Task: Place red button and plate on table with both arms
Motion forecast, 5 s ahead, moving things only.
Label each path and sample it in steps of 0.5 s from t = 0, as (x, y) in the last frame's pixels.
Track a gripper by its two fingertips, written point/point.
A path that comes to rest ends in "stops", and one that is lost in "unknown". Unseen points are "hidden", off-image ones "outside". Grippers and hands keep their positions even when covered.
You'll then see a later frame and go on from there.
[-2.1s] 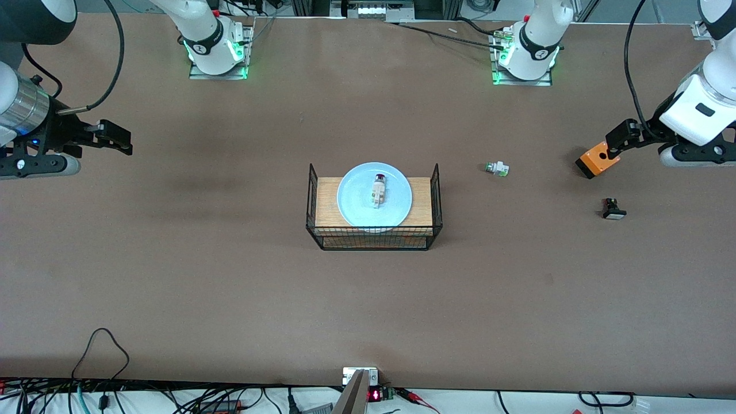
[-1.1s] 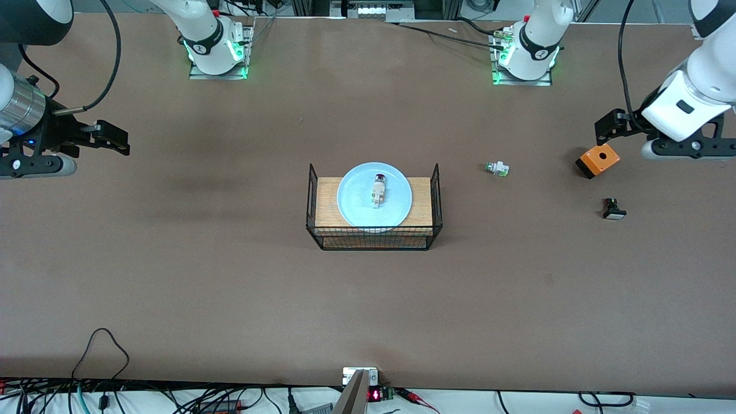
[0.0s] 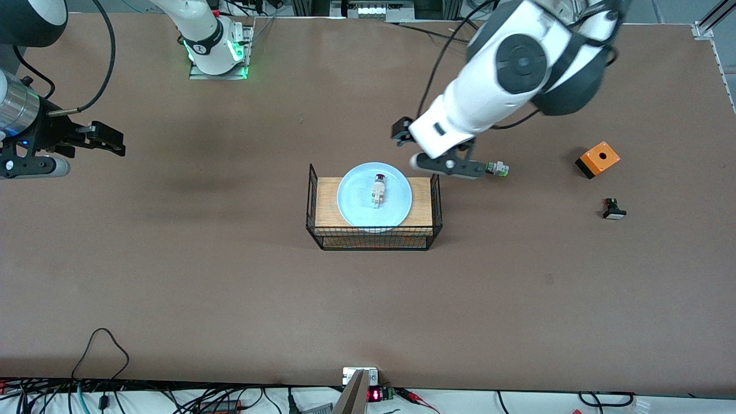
red button with white body: (378, 190) (378, 190) hidden hidden hidden hidden (561, 204) (544, 214) (531, 221) stops
robot's left gripper: (399, 142)/(438, 149) (361, 166)/(398, 169) (361, 191)/(396, 192) (368, 195)/(389, 196) (379, 183)/(392, 183) (475, 187)/(490, 186) (553, 208)/(566, 208) (531, 225)/(542, 225) (525, 229)/(537, 229) (519, 229)/(544, 228) (534, 218)/(570, 219)
robot's right gripper: (76, 154)/(122, 152) (76, 160)/(123, 158) (87, 171)/(133, 169) (85, 171)/(130, 169) (82, 174)/(128, 172) (114, 167)/(154, 176) (180, 156)/(219, 169) (226, 146)/(260, 165) (268, 144)/(300, 162) (308, 144)/(338, 164) (326, 153)/(354, 171)

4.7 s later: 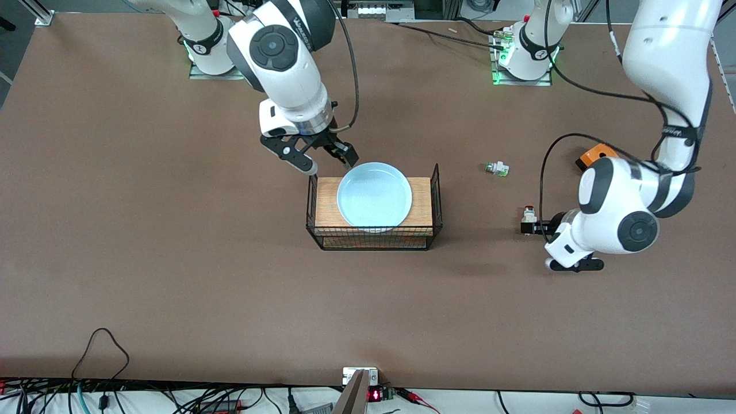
light blue plate: (375, 197) (375, 197) (375, 197) (375, 197) (375, 197) (374, 196) (373, 195) (377, 191) (369, 184) (360, 175) (336, 161)
robot's left gripper: (524, 227)/(556, 227) (544, 209)/(583, 210) (578, 191)/(623, 193) (598, 163)/(644, 163) (599, 158)/(645, 158) (617, 170)/(661, 168) (629, 170)/(673, 167) (631, 163)/(675, 160) stops
robot's right gripper: (318, 147)/(347, 165) (330, 159)/(358, 176) (337, 166)/(363, 182) (339, 168)/(362, 182) (341, 170)/(360, 182) (342, 171)/(358, 181) (346, 173)/(355, 178) (350, 172)/(352, 173) (345, 167)/(346, 168) (331, 149)/(332, 149) (310, 136)/(311, 136)

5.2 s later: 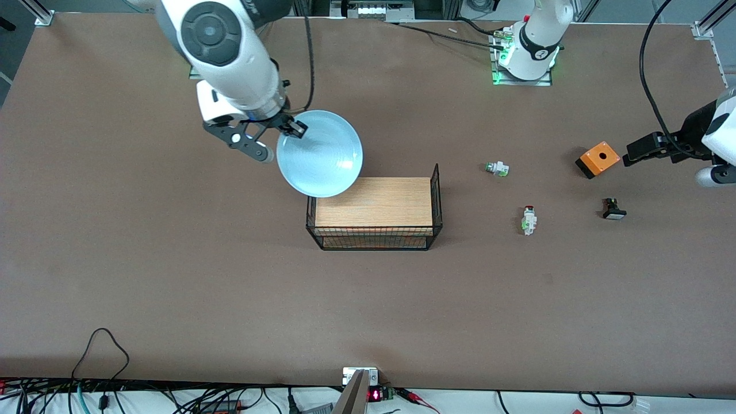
light blue plate: (320, 154) (269, 167) (223, 180) (212, 197) (199, 202) (200, 206) (190, 218) (191, 211) (193, 197) (193, 183) (203, 200)
robot's right gripper: (285, 130)/(287, 131) (228, 154)/(229, 154) (171, 177)/(173, 177) (170, 200)/(172, 199) (159, 206)/(161, 205) (164, 211)/(165, 210) (154, 222)/(155, 222) (150, 224)/(151, 224) (160, 183)/(161, 183) (159, 186)/(160, 186) (170, 205)/(172, 205)

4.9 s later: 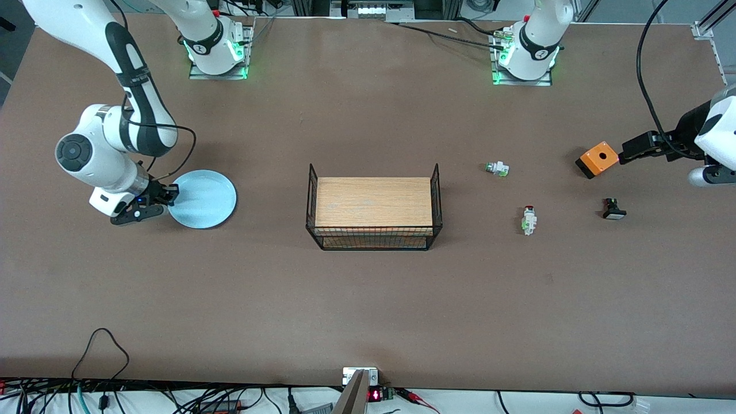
robot's left gripper: (621, 160)/(665, 158) (618, 162)/(661, 160) (618, 162)/(661, 160) (618, 162)/(661, 160) (618, 162)/(661, 160) (618, 162)/(661, 160) (618, 162)/(661, 160) (614, 162)/(658, 160) (613, 162)/(656, 161) (609, 162)/(653, 161) (604, 163)/(648, 162)
robot's right gripper: (169, 203)/(170, 203) (177, 212)/(178, 212) (180, 217)/(181, 216) (174, 220)/(187, 217) (171, 223)/(201, 214) (174, 228)/(205, 217) (135, 226)/(171, 213) (111, 213)/(154, 196) (74, 195)/(121, 181) (60, 180)/(106, 166) (41, 159)/(88, 148)

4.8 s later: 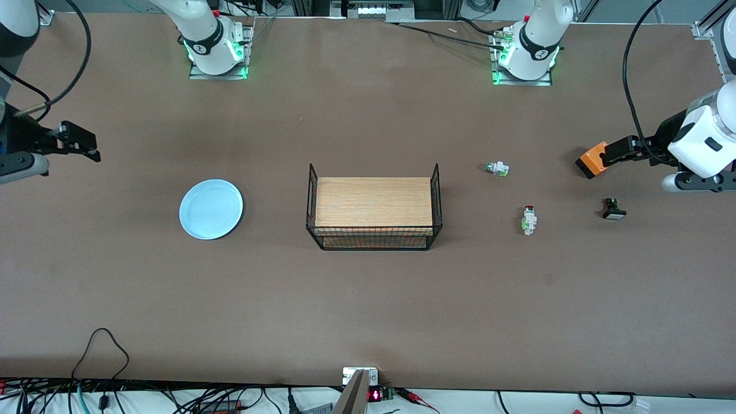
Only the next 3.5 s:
robot's right gripper: (50, 172)/(97, 159) (39, 156)/(86, 145) (51, 164)/(99, 151) (49, 162)/(98, 155) (53, 154)/(100, 152) (56, 148)/(102, 146) stops

